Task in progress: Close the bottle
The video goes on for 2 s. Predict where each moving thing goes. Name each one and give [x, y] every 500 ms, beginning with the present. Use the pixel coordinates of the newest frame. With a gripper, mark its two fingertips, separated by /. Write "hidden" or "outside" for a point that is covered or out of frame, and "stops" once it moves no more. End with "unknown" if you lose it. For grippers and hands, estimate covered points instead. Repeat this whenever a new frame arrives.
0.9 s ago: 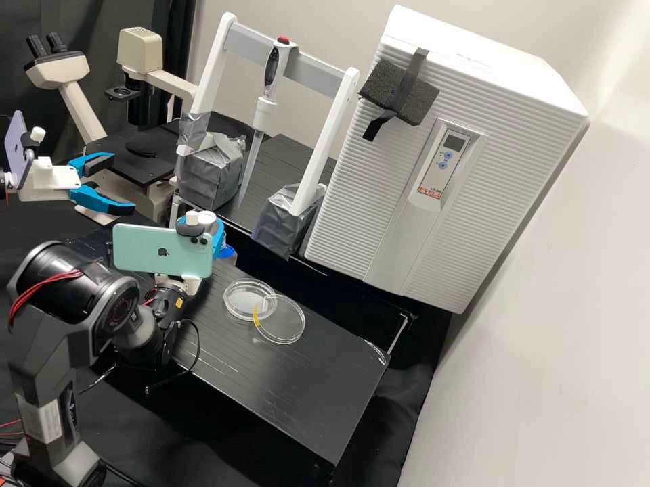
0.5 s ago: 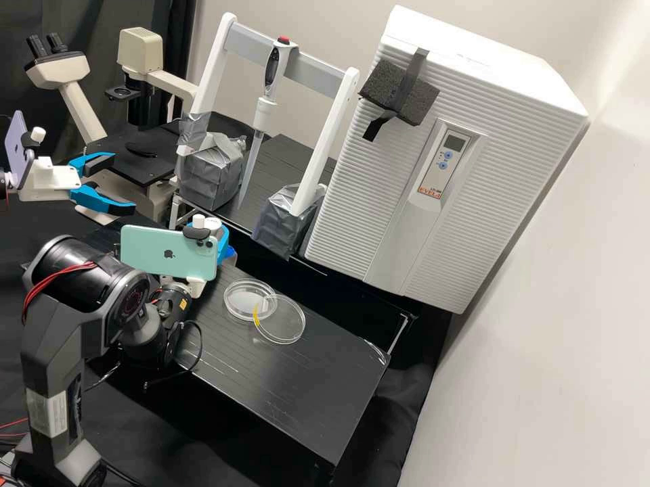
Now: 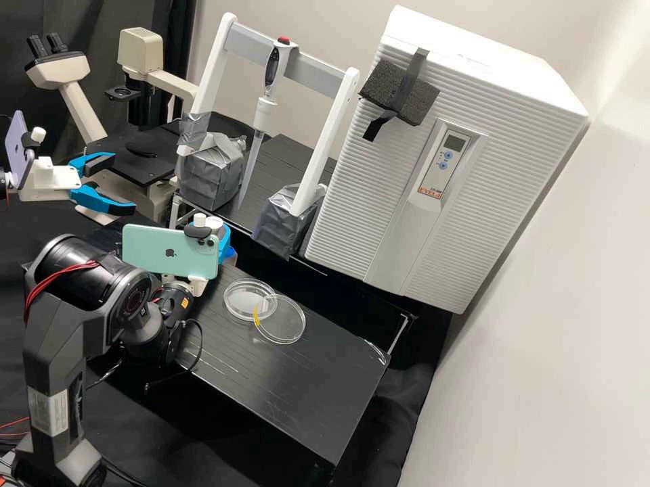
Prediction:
robot's right gripper: [222, 227]/[203, 224] [223, 230]/[204, 226] [229, 233]/[209, 228] [228, 234]/[209, 229] [257, 249]/[171, 228]

